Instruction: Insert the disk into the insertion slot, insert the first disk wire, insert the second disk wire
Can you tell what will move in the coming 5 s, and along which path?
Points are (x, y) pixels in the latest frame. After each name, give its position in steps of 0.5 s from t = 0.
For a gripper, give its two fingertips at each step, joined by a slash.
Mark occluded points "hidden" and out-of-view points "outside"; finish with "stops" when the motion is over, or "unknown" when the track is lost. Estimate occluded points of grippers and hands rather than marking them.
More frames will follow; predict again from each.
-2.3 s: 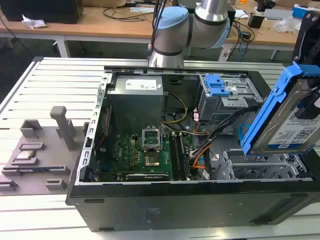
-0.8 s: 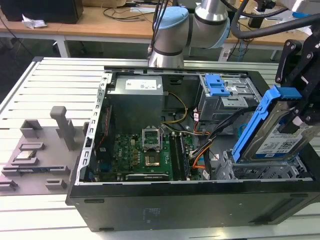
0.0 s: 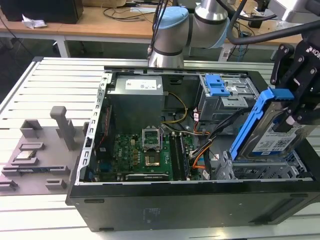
hard disk in blue caddy: (275, 127) (273, 129) (271, 133) (267, 138) (264, 143) (259, 150) (254, 159) (249, 167) (247, 170) stops
black two-finger gripper: (281, 130)/(278, 124) (278, 133)/(276, 126) (275, 136)/(273, 130) (271, 141)/(270, 134) (268, 145)/(266, 139) (266, 146)/(264, 139) (264, 147)/(262, 139) (263, 147)/(260, 138) (262, 146)/(260, 139) (262, 145)/(261, 142) (264, 145)/(263, 142)

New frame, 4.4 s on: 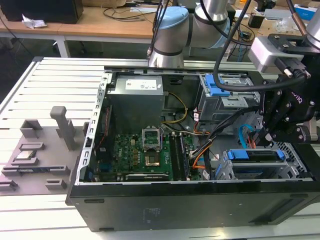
black two-finger gripper: (261, 145)/(260, 142) (264, 145)/(263, 142) (269, 143)/(268, 140) (275, 138)/(274, 135) (269, 133)/(267, 130) (266, 133)/(265, 128) (266, 135)/(264, 128) (266, 137)/(263, 128) (266, 139)/(262, 128) (266, 139)/(262, 130) (265, 137)/(263, 134)

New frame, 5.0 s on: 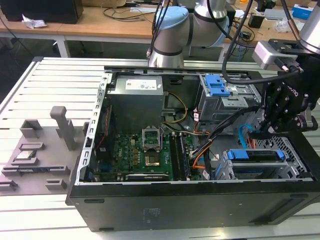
red and orange power cable with black plug: (255, 139) (257, 142) (258, 144) (258, 145) stops
black two-finger gripper: (265, 137)/(263, 134) (266, 145)/(265, 142) (267, 150)/(266, 147) (267, 152)/(266, 149) (267, 152)/(266, 149) (268, 151)/(267, 148) (271, 145)/(270, 142) (275, 140)/(273, 137) (277, 135)/(276, 132) (277, 135)/(274, 129) (276, 135)/(272, 127)

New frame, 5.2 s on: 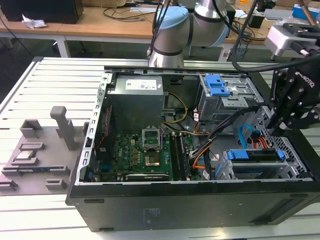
black two-finger gripper: (276, 135)/(271, 127) (261, 136)/(258, 128) (257, 138)/(254, 130) (255, 138)/(252, 132) (254, 137)/(253, 134) (254, 139)/(253, 136) (255, 141)/(254, 138) (256, 143)/(255, 140) (257, 143)/(256, 139) (259, 143)/(256, 138) (259, 138)/(257, 133)

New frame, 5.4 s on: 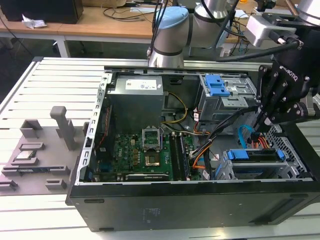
black two-finger gripper: (260, 131)/(258, 128) (257, 135)/(255, 131) (255, 138)/(253, 133) (255, 140)/(253, 134) (254, 140)/(252, 134) (254, 140)/(252, 135) (253, 140)/(252, 136) (253, 140)/(252, 137) (253, 140)/(251, 137) (253, 142)/(252, 139) (254, 146)/(253, 144)

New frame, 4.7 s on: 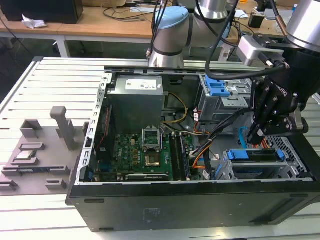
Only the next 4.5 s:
black two-finger gripper: (254, 143)/(253, 140) (254, 148)/(253, 146) (255, 152)/(254, 149) (256, 152)/(255, 149) (257, 152)/(256, 149) (257, 153)/(256, 150) (258, 153)/(257, 149) (258, 152)/(257, 147) (259, 152)/(257, 145) (260, 152)/(257, 143)

